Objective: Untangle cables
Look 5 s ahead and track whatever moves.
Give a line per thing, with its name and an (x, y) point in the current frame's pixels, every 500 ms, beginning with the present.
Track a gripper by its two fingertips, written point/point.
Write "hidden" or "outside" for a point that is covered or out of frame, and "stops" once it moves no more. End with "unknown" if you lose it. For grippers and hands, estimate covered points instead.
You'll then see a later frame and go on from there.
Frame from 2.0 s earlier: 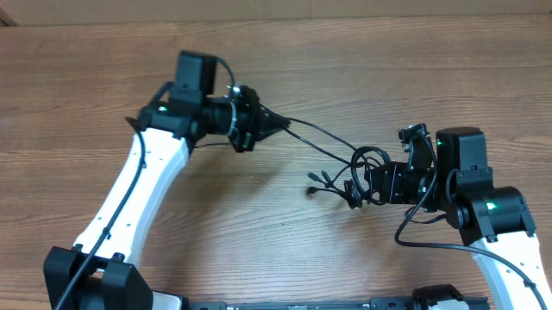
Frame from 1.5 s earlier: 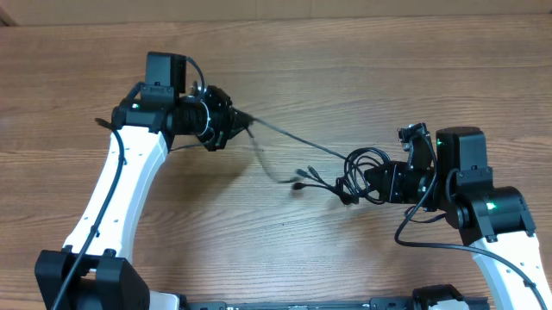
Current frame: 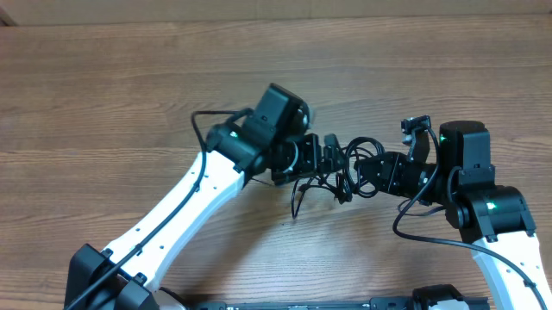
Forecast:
robot's left gripper: (309, 174)/(348, 164) (322, 175)/(341, 169) (333, 187)/(351, 180) (347, 182)/(347, 182) (328, 173)/(329, 173) (302, 159)/(302, 159) (312, 166)/(313, 165) (334, 162)/(335, 162) (344, 166)/(344, 166) (351, 164)/(351, 164) (344, 161)/(344, 161)
robot's right gripper: (358, 167)/(358, 167) (354, 167)/(354, 167) (354, 167)/(354, 167) (354, 168)/(354, 168) (367, 172)/(388, 179) (354, 170)/(375, 177) (347, 173)/(357, 175) (354, 171)/(360, 173) (363, 169)/(370, 172) (358, 168)/(372, 175) (350, 168)/(378, 182)

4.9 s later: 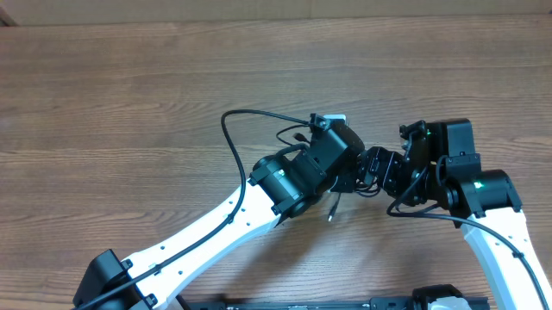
tangled black cable bundle: (345, 171) (357, 155) (335, 160) (329, 153) (333, 150) (335, 148) (350, 153) (357, 152) (355, 155) (354, 157) (357, 164)
robot's left gripper: (342, 164)/(343, 164) (354, 154)/(354, 154) (323, 164)/(323, 164) (325, 154)/(325, 154) (335, 153)/(336, 153) (320, 148)/(320, 148) (341, 156)/(341, 156) (353, 160)/(353, 159) (354, 160)/(354, 159) (348, 162)/(348, 162) (356, 172)/(357, 172)
robot's right gripper: (350, 168)/(378, 182) (351, 171)/(370, 181) (348, 173)/(375, 189) (346, 174)/(373, 190) (347, 175)/(374, 190) (349, 175)/(376, 180) (354, 180)/(378, 179) (361, 182)/(368, 180) (366, 181)/(366, 181) (377, 179)/(377, 179) (390, 173)/(390, 173)

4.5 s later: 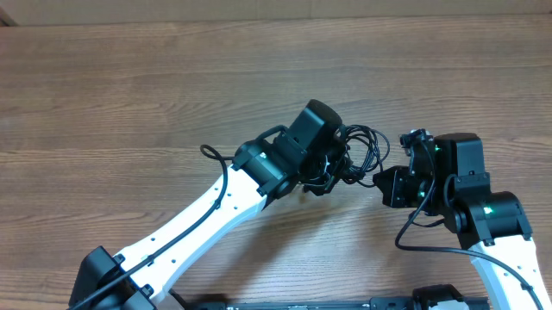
tangled black cable bundle: (354, 157) (357, 164) (361, 172) (358, 176) (347, 170) (337, 164) (330, 163) (325, 169) (319, 175) (320, 174) (324, 168)
robot's left gripper: (348, 162)/(348, 162) (356, 172)/(357, 172) (366, 185)/(366, 185) (354, 200)/(355, 200) (321, 171)/(321, 171) (302, 159)/(302, 159) (276, 133)/(276, 133) (275, 133)/(276, 133) (302, 152)/(302, 152) (320, 145)/(320, 145) (336, 131)/(336, 132)
robot's right gripper: (377, 179)/(377, 179) (390, 173)/(390, 173) (392, 158)/(410, 172) (403, 148)/(434, 179) (409, 159)/(442, 192) (410, 164)/(443, 198) (394, 165)/(431, 191) (348, 179)/(383, 180) (331, 178)/(352, 165) (330, 166)/(337, 145) (333, 154)/(335, 140)

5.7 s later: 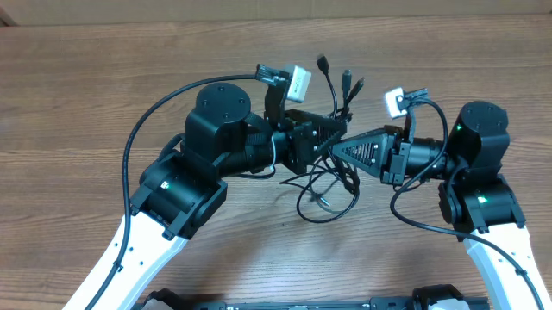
tangled black cable bundle: (329, 160) (319, 163) (308, 165) (313, 178) (322, 182) (330, 188) (322, 187) (308, 180) (315, 179) (331, 184) (335, 190)
robot's left gripper: (343, 126)/(343, 126) (325, 113)/(325, 113) (302, 106)/(302, 106) (326, 136)/(326, 136) (354, 152)/(354, 152) (355, 153)/(355, 153) (314, 110)/(314, 110) (303, 117)/(303, 117) (337, 135)/(337, 135) (357, 144)/(357, 145) (355, 136)/(355, 136)
robot's right gripper: (334, 149)/(334, 149) (333, 163)/(333, 163) (340, 159)/(340, 159) (335, 160)/(337, 156) (331, 167)/(336, 156) (334, 162)/(334, 162) (333, 172)/(333, 172) (335, 167)/(340, 164) (334, 162)/(340, 158) (334, 156)/(337, 149) (336, 160)/(336, 160)

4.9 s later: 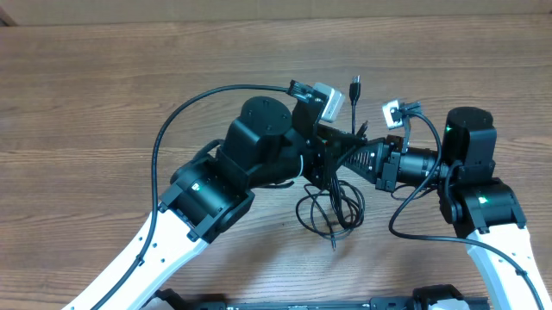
tangled black cable bundle: (336, 189) (333, 196) (335, 196) (345, 187) (335, 192) (331, 190) (328, 188) (324, 186) (329, 188) (333, 190) (334, 189)
robot's left gripper: (359, 141)/(359, 141) (307, 115)/(307, 115) (304, 129)/(308, 129) (324, 150)/(352, 167) (327, 147)/(354, 168) (329, 132)/(358, 153) (337, 163)/(339, 165) (330, 130)/(331, 130) (299, 110)/(299, 110) (335, 147)/(335, 147) (346, 162)/(346, 162)
robot's right gripper: (336, 156)/(336, 156) (334, 172)/(334, 172) (338, 166)/(338, 166) (353, 158)/(353, 158) (341, 163)/(341, 163) (337, 168)/(337, 168) (339, 165)/(339, 165) (338, 173)/(339, 173) (336, 180)/(336, 179) (333, 172)/(341, 166) (338, 168)/(338, 168)

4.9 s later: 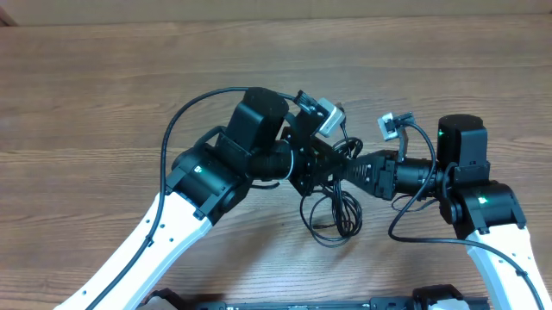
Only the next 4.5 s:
tangled black cable bundle: (336, 191) (323, 179) (309, 168) (310, 176) (319, 189) (336, 201) (332, 198) (329, 194) (340, 190) (351, 187)
robot's left gripper: (345, 161)/(345, 161) (330, 144)/(331, 144) (288, 122)/(288, 122) (300, 130)/(300, 130) (327, 158)/(327, 158) (341, 164)/(341, 165) (316, 138)/(316, 138) (300, 134)/(300, 134) (321, 142)/(322, 142) (356, 159)/(356, 159)
robot's right gripper: (336, 169)/(339, 167) (338, 174)/(338, 174) (338, 176)/(338, 176) (333, 180)/(343, 170) (332, 179)/(344, 169) (338, 176)/(339, 175) (339, 176)/(339, 176) (337, 177)/(341, 173) (333, 180)/(347, 169) (332, 180)/(354, 168)

